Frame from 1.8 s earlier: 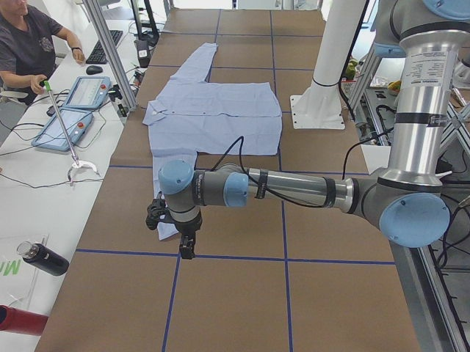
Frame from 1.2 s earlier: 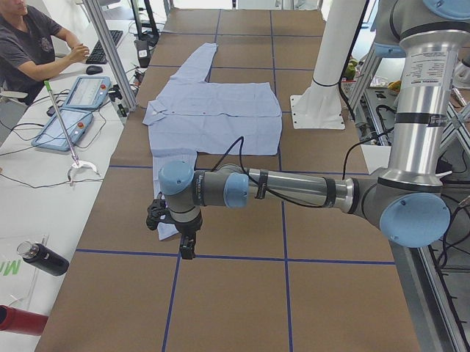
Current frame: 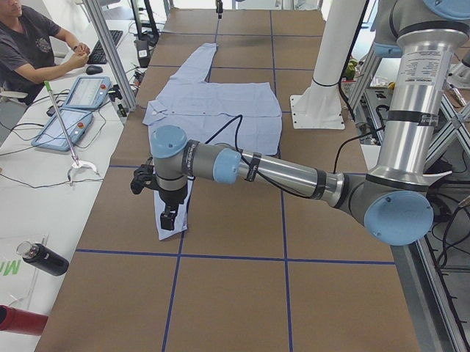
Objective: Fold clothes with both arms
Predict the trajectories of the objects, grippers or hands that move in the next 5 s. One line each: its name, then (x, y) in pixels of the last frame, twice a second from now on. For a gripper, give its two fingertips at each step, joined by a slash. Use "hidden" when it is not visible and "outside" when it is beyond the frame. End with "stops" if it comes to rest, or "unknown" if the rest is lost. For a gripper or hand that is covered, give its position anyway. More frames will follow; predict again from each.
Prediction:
robot's left gripper: (171, 229)/(181, 205) (160, 215)/(172, 193) (162, 213)/(174, 191) (162, 209)/(175, 187) (161, 206)/(174, 184) (161, 204)/(174, 182) (161, 203)/(174, 181) (160, 203)/(174, 181) (162, 205)/(175, 183) (164, 208)/(177, 186) (164, 209)/(177, 187)
robot's right gripper: (221, 20)/(219, 15) (214, 38)/(213, 33) (214, 46)/(213, 39) (216, 48)/(215, 42) (217, 50)/(216, 45) (216, 51)/(215, 47) (212, 47)/(212, 47) (209, 45)/(209, 45) (197, 41)/(197, 41) (186, 43)/(186, 43) (181, 52)/(180, 52)

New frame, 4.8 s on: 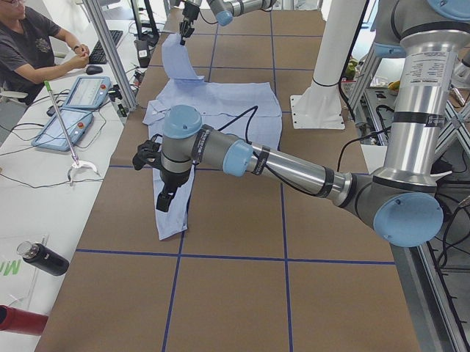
robot's left gripper: (164, 209)/(177, 187) (163, 209)/(176, 186) (164, 209)/(177, 187) (165, 210)/(178, 187) (166, 210)/(178, 187) (166, 209)/(179, 187) (168, 210)/(180, 187) (168, 211)/(179, 188) (167, 211)/(175, 187) (165, 229)/(170, 206) (162, 240)/(165, 219)
robot's right gripper: (182, 48)/(181, 47) (179, 56)/(178, 56) (176, 63)/(175, 63) (179, 80)/(178, 80) (180, 104)/(179, 104) (180, 116)/(179, 115) (185, 124)/(180, 113) (185, 124)/(179, 111) (187, 104)/(182, 92) (198, 76)/(194, 66) (204, 63)/(200, 54)

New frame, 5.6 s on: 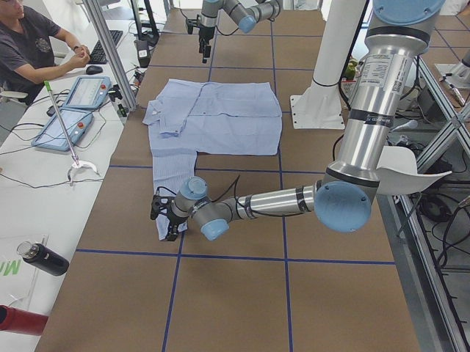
robot's left gripper: (169, 237)/(171, 219) (173, 240)/(174, 222) (174, 242)/(176, 225) (174, 240)/(175, 225) (172, 240)/(173, 224) (173, 239)/(173, 225) (173, 240)/(174, 227) (173, 238)/(174, 230) (174, 228)/(174, 228) (161, 202)/(161, 201) (149, 145)/(149, 145)

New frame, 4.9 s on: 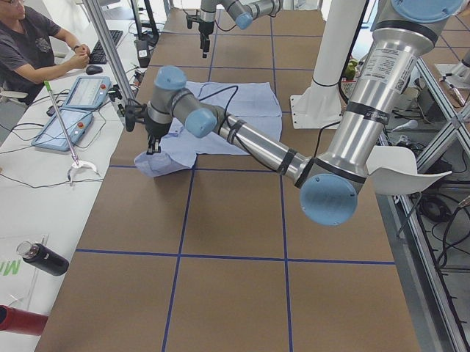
robot's left gripper: (149, 151)/(149, 151) (154, 116)/(154, 116) (159, 109)/(159, 109) (153, 112)/(153, 112) (159, 109)/(159, 109) (177, 90)/(177, 90) (185, 76)/(184, 76) (181, 75)/(181, 75) (186, 85)/(186, 85) (199, 92)/(198, 91) (206, 93)/(206, 93)
robot's right gripper: (205, 58)/(203, 50) (204, 48)/(203, 40) (202, 41)/(202, 34) (200, 37)/(202, 31) (201, 37)/(202, 31) (201, 37)/(202, 31) (201, 33)/(203, 27) stops

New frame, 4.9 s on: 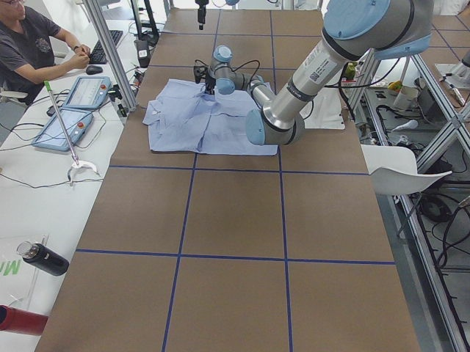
robot's left gripper: (206, 93)/(206, 93) (207, 89)/(207, 88) (210, 86)/(209, 78) (210, 91)/(209, 76) (209, 100)/(207, 85) (209, 111)/(209, 96) (191, 118)/(191, 104) (161, 126)/(162, 111) (146, 138)/(147, 123) (148, 145)/(149, 131) (153, 147)/(154, 136)
robot's right gripper: (202, 31)/(204, 26) (202, 31)/(204, 26) (202, 31)/(204, 26) (204, 31)/(206, 25) (221, 38)/(222, 33) (236, 54)/(237, 49) (248, 62)/(249, 56) (252, 66)/(253, 60) stops

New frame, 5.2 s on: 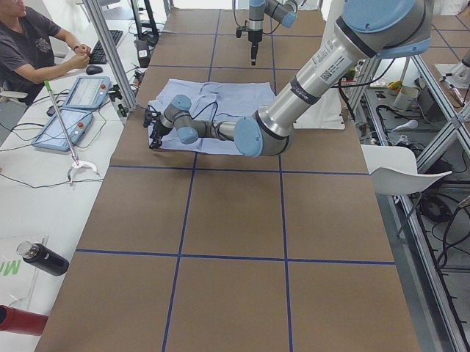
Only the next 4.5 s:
robot's left gripper: (151, 148)/(152, 138) (149, 147)/(150, 142) (150, 146)/(150, 144) (148, 148)/(148, 148) (145, 151)/(145, 150) (145, 149)/(146, 142) (163, 133)/(164, 118) (182, 126)/(183, 110) (189, 125)/(190, 109) (190, 125)/(190, 109)
robot's right gripper: (254, 66)/(255, 60) (254, 66)/(255, 60) (254, 66)/(255, 60) (254, 66)/(255, 60) (254, 66)/(255, 60) (254, 67)/(255, 60) (258, 75)/(259, 68) (262, 87)/(262, 78) (263, 89)/(263, 80) (266, 89)/(265, 82)

